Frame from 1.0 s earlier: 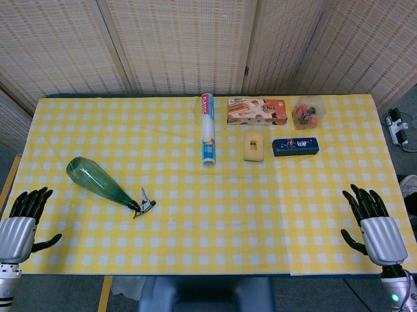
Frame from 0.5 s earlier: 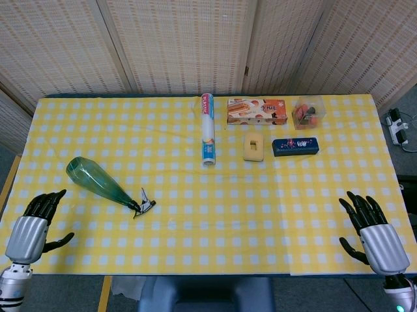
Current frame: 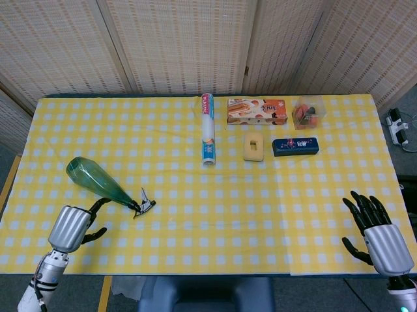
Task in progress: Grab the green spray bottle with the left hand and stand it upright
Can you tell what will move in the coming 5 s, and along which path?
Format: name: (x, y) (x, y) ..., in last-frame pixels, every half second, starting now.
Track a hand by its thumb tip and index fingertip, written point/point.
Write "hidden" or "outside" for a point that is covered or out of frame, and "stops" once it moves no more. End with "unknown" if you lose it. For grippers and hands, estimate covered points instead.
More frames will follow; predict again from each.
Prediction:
green spray bottle: (104, 184) (104, 184) (104, 184) (104, 184) (105, 183) (109, 176) (118, 173) (105, 178) (98, 195) stops
left hand: (106, 229)/(111, 200) (123, 220)/(134, 191) (132, 216)/(145, 191) (125, 209)/(135, 189) (123, 206)/(131, 189) (124, 198)/(129, 183) (117, 191)/(116, 177) (98, 193)/(97, 177) (90, 201)/(90, 185) (87, 199)/(87, 183) (86, 196)/(87, 181)
right hand: (343, 238)/(343, 198) (347, 236)/(349, 196) (351, 235)/(352, 194) (351, 233)/(353, 193) (351, 233)/(352, 193) (350, 234)/(352, 194) (350, 236)/(352, 195) (346, 237)/(347, 197) (343, 237)/(342, 197) stops

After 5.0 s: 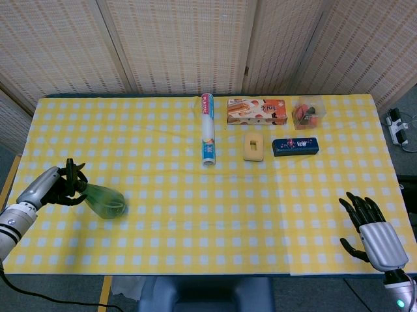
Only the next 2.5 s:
left hand: (86, 196)/(87, 181) (88, 202)/(89, 176) (85, 203)/(82, 164) (76, 204)/(68, 158) (55, 210)/(40, 161) (60, 242)/(53, 197)

